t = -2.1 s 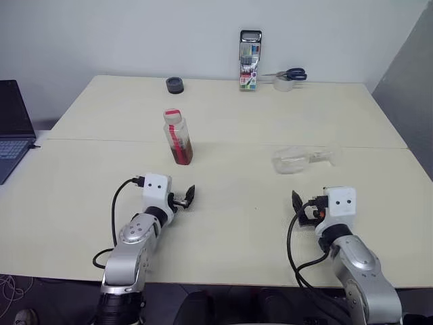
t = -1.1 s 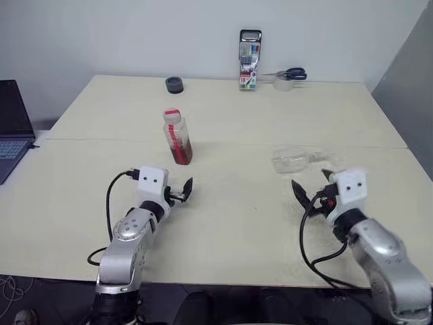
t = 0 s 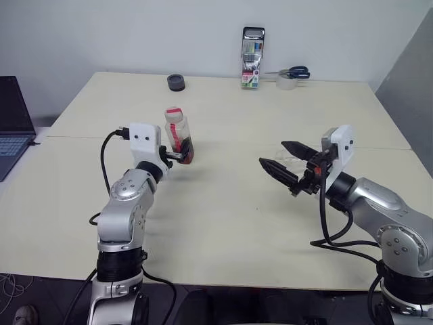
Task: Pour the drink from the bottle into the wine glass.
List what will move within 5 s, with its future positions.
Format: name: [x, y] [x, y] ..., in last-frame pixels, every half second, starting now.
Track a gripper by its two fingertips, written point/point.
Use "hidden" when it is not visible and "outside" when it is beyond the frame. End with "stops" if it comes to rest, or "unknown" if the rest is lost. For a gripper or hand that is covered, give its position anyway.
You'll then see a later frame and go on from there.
clear bottle with red tape: [180, 137] [180, 137] [180, 137] [181, 136] [201, 144] [227, 155] [245, 161] [246, 161] [249, 159] [253, 153] [255, 152]
bottle cap with red tape: [174, 114] [174, 114] [174, 114] [175, 113] [198, 120] [227, 129] [247, 135] [248, 134] [250, 132] [255, 126] [258, 125]
left gripper: [189, 138]/[149, 134] [190, 137]/[154, 133] [197, 127]/[161, 122] [189, 125]/[169, 123] [211, 135]/[196, 128] [238, 149]/[228, 136] [256, 156]/[249, 140] [259, 156]/[252, 140] [262, 154]/[254, 139] [265, 150]/[258, 135] [268, 149]/[260, 134]
right gripper: [259, 159]/[281, 142] [263, 156]/[286, 141] [266, 158]/[290, 143] [267, 159]/[291, 144] [258, 153]/[283, 138] [245, 146]/[271, 131] [239, 138]/[265, 125] [248, 129]/[262, 121] [252, 122]/[260, 118] [238, 129]/[265, 116] [244, 124]/[262, 115]

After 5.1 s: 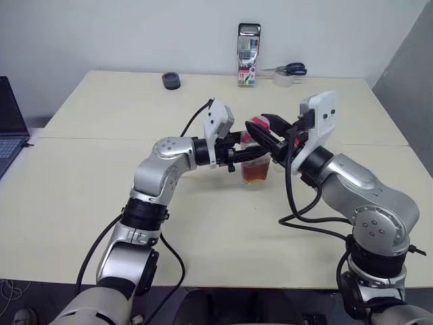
clear bottle with red tape: [256, 152] [254, 156] [254, 167] [255, 164] [256, 162] [254, 164] [256, 165] [257, 162] [257, 156] [257, 153] [254, 157]
bottle cap with red tape: [258, 125] [255, 127] [254, 137] [256, 134] [257, 132] [257, 132] [259, 131] [258, 129] [259, 124] [259, 122] [256, 125]
left gripper: [269, 149]/[260, 133] [269, 155]/[261, 138] [269, 167]/[262, 148] [270, 163]/[263, 145] [270, 162]/[263, 144] [269, 164]/[263, 145] [271, 165]/[265, 145] [271, 162]/[265, 142] [271, 156]/[264, 138] [270, 153]/[264, 135] [268, 158]/[262, 139]
right gripper: [245, 123]/[261, 114] [246, 126]/[261, 112] [255, 134]/[275, 111] [248, 138]/[268, 118] [243, 137]/[261, 120] [243, 142]/[260, 120] [252, 145]/[273, 114] [242, 132]/[272, 107] [239, 132]/[269, 109] [239, 128]/[264, 109] [241, 130]/[254, 114]

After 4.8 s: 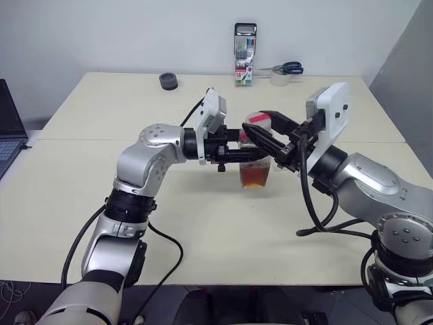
clear bottle with red tape: [256, 154] [250, 163] [253, 153] stops
bottle cap with red tape: [258, 122] [252, 131] [254, 121] [255, 118] [256, 116] [253, 117] [254, 116] [254, 116] [254, 116] [254, 116] [260, 115]
left gripper: [269, 153]/[263, 135] [265, 165]/[261, 146] [269, 154]/[262, 135] [269, 151]/[262, 133] [269, 148]/[263, 130] [267, 148]/[260, 131] [267, 148]/[260, 130] [267, 148]/[260, 130] [267, 148]/[260, 130] [268, 149]/[261, 131] [268, 152]/[261, 133]
right gripper: [242, 124]/[259, 111] [239, 140]/[247, 119] [256, 137]/[279, 110] [252, 126]/[279, 101] [248, 123]/[277, 100] [255, 131]/[282, 107] [237, 129]/[264, 102] [240, 123]/[268, 100] [250, 126]/[277, 102] [239, 122]/[261, 101] [244, 116]/[258, 101]

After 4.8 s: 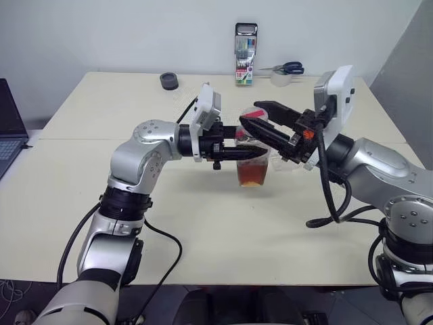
clear bottle with red tape: [252, 151] [253, 152] [250, 153] [255, 150] [257, 149] [246, 139] [199, 116] [153, 126] [143, 131] [140, 131] [145, 130]
bottle cap with red tape: [254, 117] [267, 112] [321, 142] [329, 179] [334, 200] [334, 200] [333, 200] [333, 201] [334, 201] [333, 201] [338, 200]
left gripper: [268, 151]/[261, 132] [268, 154]/[261, 135] [265, 155]/[258, 137] [269, 152]/[262, 134] [271, 150]/[264, 132] [260, 137]/[249, 121] [211, 106]/[189, 102] [160, 113]/[138, 115] [150, 118]/[128, 120] [157, 134]/[120, 133] [176, 180]/[141, 171]
right gripper: [239, 117]/[254, 104] [252, 114]/[265, 97] [306, 138]/[321, 132] [318, 174]/[333, 171] [321, 189]/[343, 186] [298, 169]/[327, 157] [261, 148]/[284, 123] [246, 142]/[268, 118] [244, 140]/[266, 116] [244, 141]/[268, 117] [267, 171]/[292, 150]

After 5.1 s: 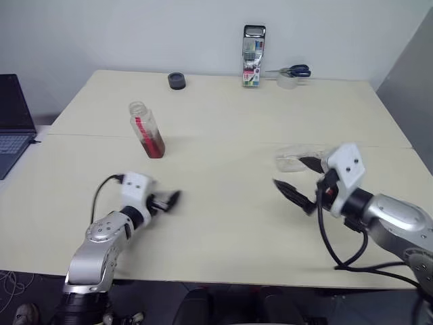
clear bottle with red tape: [147, 130] [139, 133] [139, 133] [139, 133] [137, 133] [129, 136] [138, 133] [140, 133] [135, 136] stops
bottle cap with red tape: [339, 200] [331, 200] [331, 200] [331, 200] [330, 199] [323, 196] [331, 201] [331, 202] [326, 199] stops
clear wine glass: [306, 156] [300, 155] [300, 155] [300, 155] [295, 149] [271, 117] [276, 122] [280, 132] [225, 135] [209, 139] [214, 138]
left gripper: [180, 190]/[147, 180] [237, 181]/[227, 150] [240, 179]/[228, 151] [243, 178]/[229, 151] [242, 181]/[227, 155] [229, 201]/[213, 178] [219, 203]/[200, 183] [215, 201]/[194, 183] [190, 203]/[164, 191] [179, 206]/[151, 196] [185, 197]/[158, 186]
right gripper: [273, 179]/[298, 158] [329, 174]/[349, 147] [322, 169]/[336, 143] [315, 164]/[322, 138] [306, 153]/[309, 137] [278, 131]/[283, 126] [274, 136]/[280, 135] [275, 145]/[281, 145] [223, 150]/[229, 148] [209, 156]/[216, 153] [213, 164]/[232, 153]

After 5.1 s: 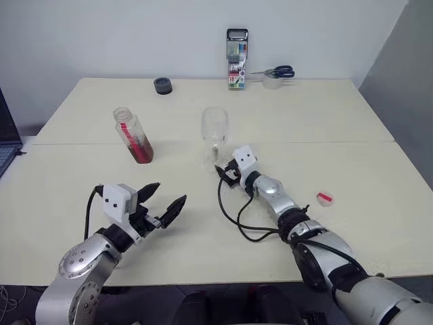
clear bottle with red tape: [133, 135] [136, 135] [137, 134] [139, 133] [139, 133] [139, 133] [145, 124] [170, 85] [182, 77] [187, 83] [187, 87]
left gripper: [187, 195]/[160, 183] [173, 177]/[142, 168] [155, 156]/[117, 152] [143, 141]/[100, 140] [151, 136]/[110, 134] [151, 134]/[117, 131] [154, 128]/[133, 124] [180, 91]/[160, 82] [188, 87]/[172, 70] [183, 95]/[179, 70] [180, 97]/[184, 70]
right gripper: [214, 165]/[236, 152] [227, 170]/[249, 153] [239, 175]/[261, 153] [250, 177]/[271, 153] [251, 173]/[274, 150] [253, 173]/[275, 151] [254, 176]/[276, 152] [253, 160]/[278, 139] [251, 148]/[278, 128] stops

